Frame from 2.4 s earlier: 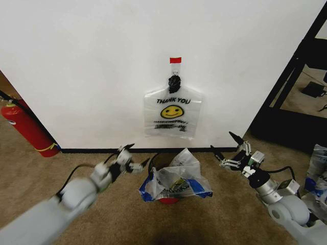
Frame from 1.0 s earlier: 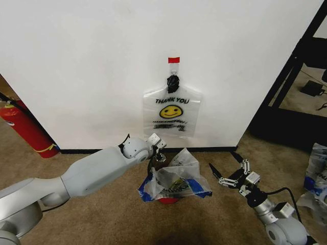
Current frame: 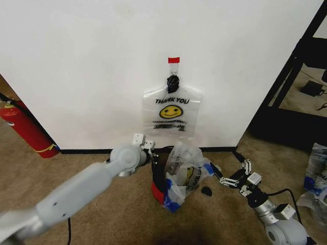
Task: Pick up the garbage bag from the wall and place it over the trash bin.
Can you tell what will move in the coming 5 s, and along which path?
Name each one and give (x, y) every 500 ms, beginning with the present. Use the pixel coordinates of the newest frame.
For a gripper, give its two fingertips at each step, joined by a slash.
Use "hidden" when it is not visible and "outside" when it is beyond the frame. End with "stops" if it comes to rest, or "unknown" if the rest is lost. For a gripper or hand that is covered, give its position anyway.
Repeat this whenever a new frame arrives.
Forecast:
black mesh trash bin with red base: (173, 176) (171, 178) (169, 186) (172, 188) stops
clear smiley garbage bag with blue handles: (185, 174) (180, 174) (178, 180) (181, 182) stops
robot's left gripper: (157, 158)/(158, 158) (150, 168)/(151, 167) (147, 185)/(147, 185) (153, 183)/(154, 183) (151, 182)/(155, 180) (136, 173)/(151, 169) (155, 166)/(175, 176) (172, 171)/(188, 187) (176, 167)/(189, 178) (183, 170)/(187, 173) (177, 166)/(177, 166)
robot's right gripper: (231, 150)/(214, 163) (226, 158)/(210, 170) (232, 161)/(214, 165) (234, 162)/(215, 166) (233, 163)/(214, 167) (231, 165)/(212, 169) (222, 176)/(205, 181) (235, 173)/(216, 176) (233, 175)/(214, 177) (232, 178)/(213, 181) (230, 179)/(211, 181)

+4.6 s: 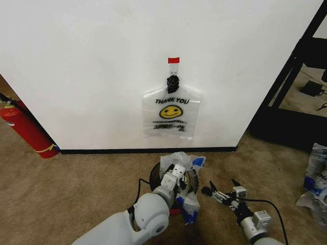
black mesh trash bin with red base: (174, 186) (174, 186) (174, 186) (174, 186) (174, 186) (174, 186) (175, 187) (179, 186) (185, 182) (187, 178) (190, 173)
clear smiley garbage bag with blue handles: (182, 183) (182, 182) (182, 181) (182, 182) (182, 182) (182, 181) (184, 182) (185, 183) (186, 181) (186, 177) (186, 173)
robot's left gripper: (183, 170)/(185, 171) (177, 166)/(177, 166) (168, 168)/(168, 168) (172, 170)/(172, 170) (172, 168)/(172, 168) (171, 167)/(171, 167) (171, 167)/(171, 167) (166, 169)/(166, 170) (156, 171)/(156, 171) (147, 171)/(147, 171) (146, 167)/(153, 169)
robot's right gripper: (231, 179)/(212, 181) (229, 179)/(211, 182) (222, 175)/(205, 175) (209, 170)/(195, 172) (200, 167)/(188, 170) (194, 170)/(185, 172) (190, 173)/(189, 173) (193, 171)/(193, 171) (209, 171)/(209, 171) (209, 165)/(208, 165) (211, 163)/(211, 163)

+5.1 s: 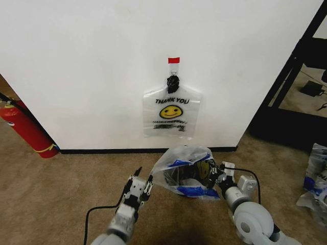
black mesh trash bin with red base: (190, 173) (188, 175) (183, 176) (180, 176) (180, 177) (178, 180) (177, 186) (177, 186) (178, 179) (180, 170) (184, 159)
clear smiley garbage bag with blue handles: (186, 173) (186, 176) (181, 180) (178, 179) (179, 179) (181, 183) (181, 185) (181, 184) (181, 179) (182, 169) (185, 159)
robot's left gripper: (141, 169)/(151, 173) (158, 162)/(176, 179) (172, 166)/(183, 184) (174, 169)/(179, 178) (176, 175)/(176, 175) (176, 174)/(176, 174) (172, 162)/(172, 162) (150, 155)/(150, 155) (147, 157)/(147, 158) (140, 154)/(148, 161) (128, 150)/(144, 163)
robot's right gripper: (211, 162)/(210, 162) (208, 164)/(208, 164) (202, 162)/(202, 162) (198, 160)/(197, 160) (197, 160)/(197, 160) (198, 160)/(198, 160) (192, 164)/(192, 164) (190, 166)/(190, 167) (192, 163)/(192, 163) (197, 158)/(197, 158) (200, 155)/(200, 155)

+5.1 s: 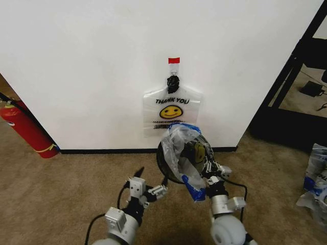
black mesh trash bin with red base: (185, 157) (184, 156) (183, 155) (183, 155) (184, 154) (185, 154) (185, 154) (182, 157) (185, 154) (182, 157) (178, 162)
clear smiley garbage bag with blue handles: (186, 157) (185, 156) (184, 156) (184, 155) (185, 154) (186, 153) (186, 153) (182, 156) (184, 153) (181, 155) (177, 160)
robot's left gripper: (123, 148)/(140, 159) (121, 149)/(144, 153) (156, 176)/(173, 177) (173, 179)/(179, 178) (179, 180)/(179, 180) (179, 180)/(179, 180) (174, 183)/(174, 183) (159, 166)/(159, 166) (153, 166)/(160, 167) (145, 167)/(163, 171) (135, 152)/(156, 161)
robot's right gripper: (201, 154)/(201, 154) (207, 152)/(207, 152) (207, 152)/(207, 152) (207, 151)/(207, 151) (206, 150)/(206, 150) (209, 151)/(209, 151) (207, 148)/(207, 148) (207, 153)/(207, 153) (204, 154)/(203, 154) (206, 151)/(206, 151) (207, 152)/(206, 152)

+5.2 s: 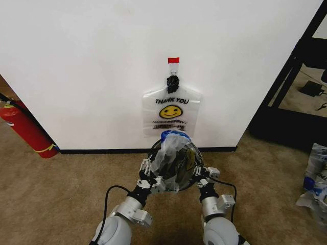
black mesh trash bin with red base: (176, 164) (174, 163) (174, 164) (171, 166) (170, 167) (172, 168) (170, 177) (168, 184) (168, 186) (168, 188) (166, 193)
clear smiley garbage bag with blue handles: (175, 161) (175, 160) (174, 160) (168, 160) (167, 162) (169, 164) (167, 178) (166, 187) (166, 189) (166, 191) (166, 197)
robot's left gripper: (153, 153)/(168, 164) (163, 155)/(166, 159) (156, 157)/(156, 157) (153, 155)/(153, 155) (137, 148)/(137, 148) (130, 150)/(137, 156) (126, 153)/(140, 167) (130, 138)/(147, 150) (142, 157)/(149, 164) (146, 164)/(146, 164) (144, 162)/(144, 162)
robot's right gripper: (204, 154)/(204, 154) (198, 156)/(198, 156) (196, 156)/(196, 156) (197, 155)/(197, 155) (195, 153)/(195, 153) (191, 154)/(191, 154) (198, 151)/(198, 151) (187, 167)/(186, 167) (185, 168)/(185, 168) (185, 169)/(185, 169) (183, 174)/(183, 174)

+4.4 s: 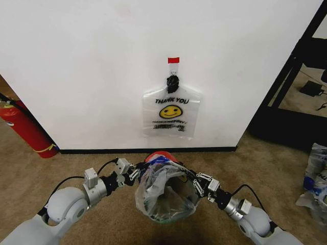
black mesh trash bin with red base: (168, 186) (166, 193) (169, 184) (174, 169) (172, 166) (164, 170) (156, 173) (153, 169) (151, 177) (146, 183) (147, 184)
clear smiley garbage bag with blue handles: (167, 189) (166, 197) (168, 184) (173, 167) (170, 162) (162, 164) (154, 169) (150, 168) (147, 173) (142, 178) (143, 179)
robot's left gripper: (144, 162)/(145, 163) (146, 161)/(146, 161) (140, 162)/(143, 164) (132, 153)/(143, 163) (135, 141)/(140, 144) (159, 164)/(159, 164) (156, 171)/(156, 171) (156, 167)/(156, 167) (153, 163)/(153, 163) (151, 167)/(151, 167) (145, 162)/(146, 162)
robot's right gripper: (185, 169)/(185, 169) (183, 172)/(183, 173) (181, 176)/(181, 176) (184, 167)/(184, 167) (199, 158)/(199, 158) (196, 153)/(196, 153) (182, 158)/(182, 159) (176, 160)/(176, 160) (173, 163)/(173, 163) (170, 164)/(170, 164) (171, 167)/(171, 167)

